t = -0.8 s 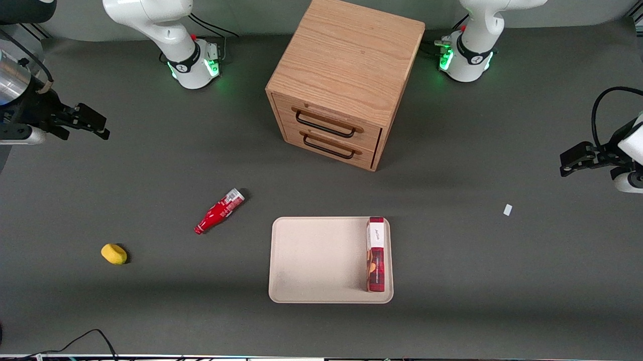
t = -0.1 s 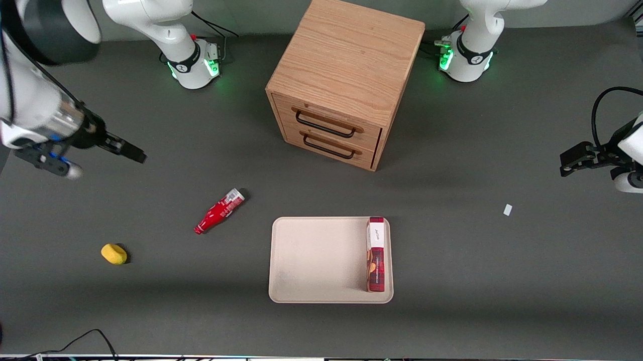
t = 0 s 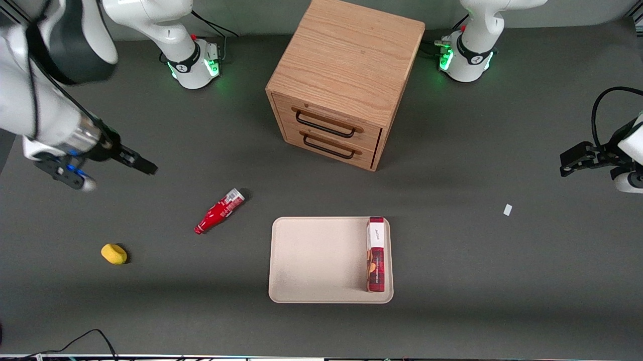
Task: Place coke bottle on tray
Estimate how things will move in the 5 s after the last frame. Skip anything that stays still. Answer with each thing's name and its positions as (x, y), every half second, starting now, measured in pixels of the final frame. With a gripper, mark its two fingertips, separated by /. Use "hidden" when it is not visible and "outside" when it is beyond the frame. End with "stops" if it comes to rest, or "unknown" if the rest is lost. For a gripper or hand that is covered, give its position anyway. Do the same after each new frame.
red coke bottle: (220, 211) (220, 211) (220, 211) (220, 211) (218, 210) (216, 220) (232, 238) (267, 264) (277, 262) (286, 261) (286, 261)
gripper: (125, 154)/(152, 168) (191, 177)/(208, 197) (211, 188)/(225, 207) (217, 196)/(230, 215) (222, 203)/(230, 213) (219, 212)/(229, 223) (233, 228)/(248, 236) (261, 258)/(278, 259) (280, 252)/(295, 252) (280, 254)/(297, 254) (274, 255)/(301, 255)

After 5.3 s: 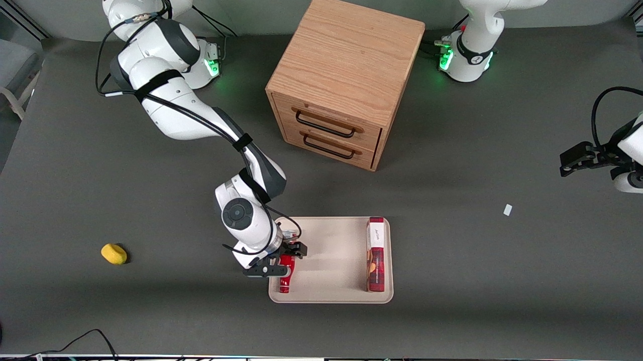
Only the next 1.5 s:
gripper: (275, 256)/(302, 256) (260, 262)/(288, 262) (173, 226)/(205, 227) (117, 178)/(151, 180)

